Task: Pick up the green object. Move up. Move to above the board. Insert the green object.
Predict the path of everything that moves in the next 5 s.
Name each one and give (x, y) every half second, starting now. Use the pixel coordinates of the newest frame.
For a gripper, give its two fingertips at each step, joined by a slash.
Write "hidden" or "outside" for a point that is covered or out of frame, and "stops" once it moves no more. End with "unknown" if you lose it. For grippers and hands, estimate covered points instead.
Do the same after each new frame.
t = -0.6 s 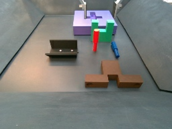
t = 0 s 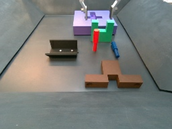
green U-shaped block: (102, 32) (102, 32) (102, 32) (102, 32) (102, 32) (102, 32) (102, 32) (102, 28) (102, 23) hidden hidden
gripper: (86, 19)/(109, 18) (85, 16)/(105, 16) (85, 20)/(103, 20) (84, 24)/(101, 24) (89, 29)/(97, 29) (90, 28)/(97, 28) (90, 29)/(98, 29) (89, 28)/(96, 28) (88, 15)/(97, 15) outside outside

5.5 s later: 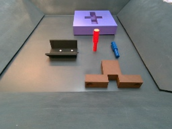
green U-shaped block: hidden hidden (91, 0) (92, 1) (93, 3) (94, 4) (94, 7) (95, 9) (95, 9) (94, 11) (94, 12)
gripper: outside outside outside outside outside (83, 0)/(90, 0) (84, 3)/(90, 4) (85, 6)/(91, 6) (85, 6)/(91, 6) (83, 7)/(90, 7) (84, 12)/(90, 12)

